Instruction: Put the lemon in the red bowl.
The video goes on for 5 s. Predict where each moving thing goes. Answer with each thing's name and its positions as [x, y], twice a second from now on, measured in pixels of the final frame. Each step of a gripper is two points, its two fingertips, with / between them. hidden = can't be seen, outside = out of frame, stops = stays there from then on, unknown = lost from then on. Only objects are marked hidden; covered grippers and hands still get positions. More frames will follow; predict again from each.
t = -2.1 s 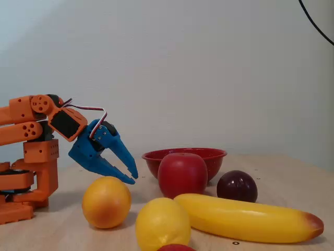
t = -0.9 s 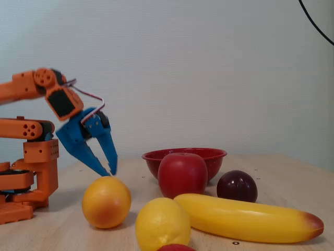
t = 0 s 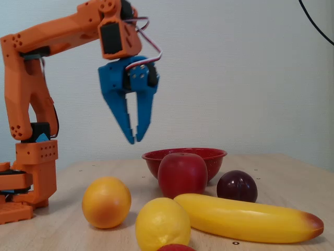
blue gripper: [133, 143]/[139, 141] [146, 148]/[157, 146] [156, 158]/[199, 153] [135, 178]/[211, 156] [114, 198]/[222, 159] [111, 213]/[223, 179] [111, 234]/[225, 204] [115, 244]/[230, 213] [122, 248]/[236, 215] [125, 250]/[237, 220] [125, 250]/[232, 227]

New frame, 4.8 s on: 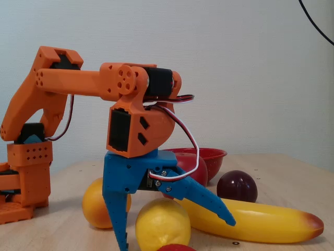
yellow lemon: [163, 227] [163, 227] [160, 227] [156, 227] [155, 217] [158, 166] [161, 114] [165, 106] [170, 127] [174, 148] [180, 155]
blue gripper: [125, 250]/[234, 225] [125, 250]/[229, 231] [125, 250]/[216, 238] [125, 250]/[204, 245] [127, 241]/[194, 239] [137, 189]/[194, 181] [146, 138]/[195, 123] [154, 127]/[194, 111] [160, 144]/[192, 128] [166, 161]/[190, 146] [171, 142]/[185, 132]

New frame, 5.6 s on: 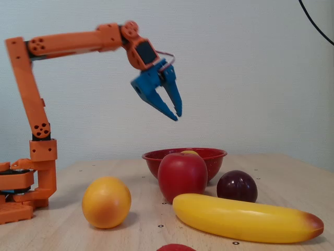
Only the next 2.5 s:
blue gripper: [176, 120]/[180, 116] [146, 131]/[150, 126] [137, 169]/[140, 163] [133, 184]/[136, 179] stops

